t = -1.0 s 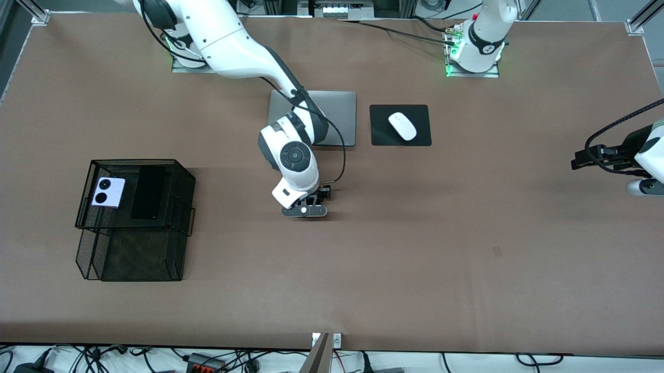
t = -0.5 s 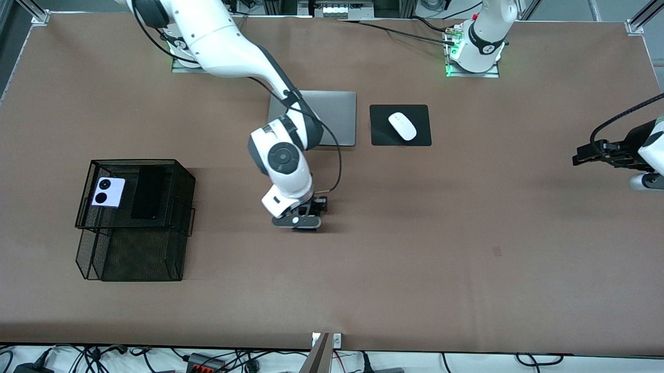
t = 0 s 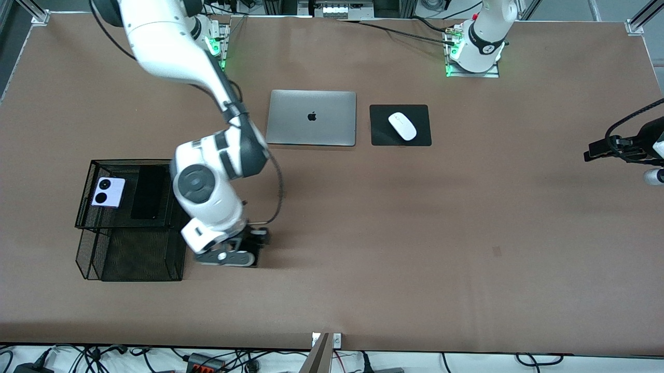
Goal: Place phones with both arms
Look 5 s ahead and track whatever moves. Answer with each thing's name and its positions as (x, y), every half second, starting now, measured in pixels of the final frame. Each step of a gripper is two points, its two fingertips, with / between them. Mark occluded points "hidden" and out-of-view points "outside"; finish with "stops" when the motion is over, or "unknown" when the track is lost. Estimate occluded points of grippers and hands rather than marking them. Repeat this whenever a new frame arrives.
small dark folded phone: (247, 252) (186, 259) (137, 262) (122, 262) (133, 255) (137, 251) stops
robot's left gripper: (585, 158)/(623, 159) (558, 156)/(600, 156) (562, 156)/(603, 157) (561, 156)/(602, 157) (562, 156)/(603, 157) (558, 159)/(597, 162) stops
robot's right gripper: (233, 244)/(259, 245) (171, 254)/(198, 254) (124, 257)/(153, 257) (114, 251)/(140, 251) (125, 245)/(150, 244) (121, 245)/(151, 244) (88, 253)/(123, 251) (74, 216)/(109, 216) (59, 195)/(95, 194) (43, 180)/(81, 183) (28, 167)/(68, 172)

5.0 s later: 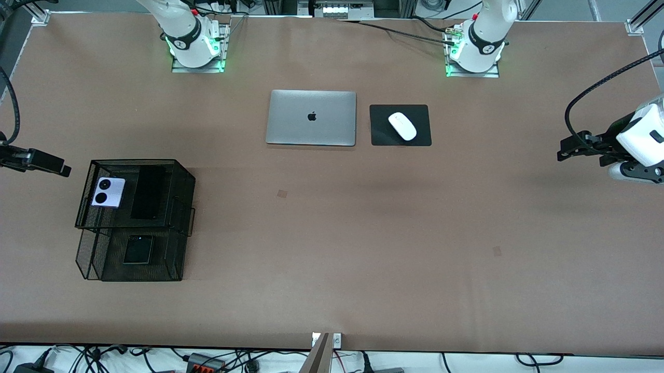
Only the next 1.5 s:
robot's right gripper: (28, 168)/(68, 173) (38, 158)/(77, 161) (36, 143)/(75, 144) (42, 143)/(82, 144)

